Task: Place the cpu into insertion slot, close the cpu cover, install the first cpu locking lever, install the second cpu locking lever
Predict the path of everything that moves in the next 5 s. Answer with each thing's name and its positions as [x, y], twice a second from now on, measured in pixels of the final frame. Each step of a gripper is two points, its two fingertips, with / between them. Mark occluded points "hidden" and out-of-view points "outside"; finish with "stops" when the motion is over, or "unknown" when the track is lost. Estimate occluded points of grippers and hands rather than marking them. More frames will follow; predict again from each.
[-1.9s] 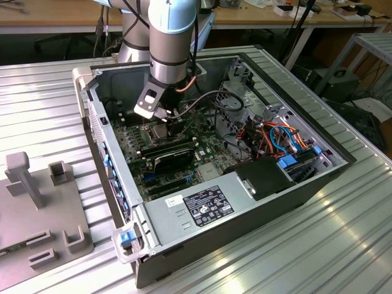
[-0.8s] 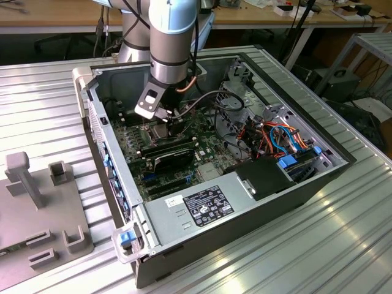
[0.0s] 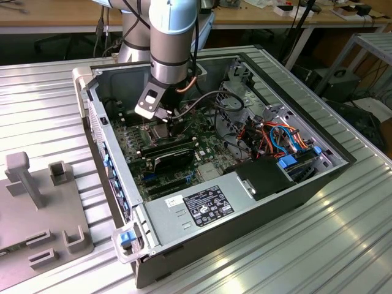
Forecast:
gripper: [170, 136]/[162, 124] [172, 137]/[161, 122] [172, 137]/[161, 122] [172, 136]/[161, 120] [171, 133]/[163, 122] [169, 128]/[165, 123] [167, 122]/[167, 122] [167, 122]/[167, 122] [167, 122]/[167, 122] [167, 122]/[167, 121] [168, 119]/[168, 118]

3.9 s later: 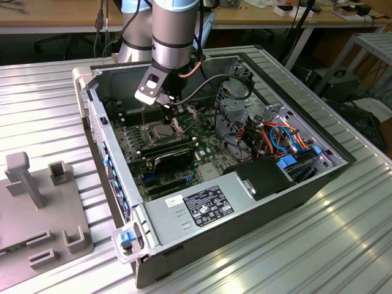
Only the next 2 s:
gripper: [167, 122]/[167, 122] [167, 122]/[167, 121] [168, 119]/[168, 119] [173, 117]/[173, 117] [180, 115]/[180, 115]

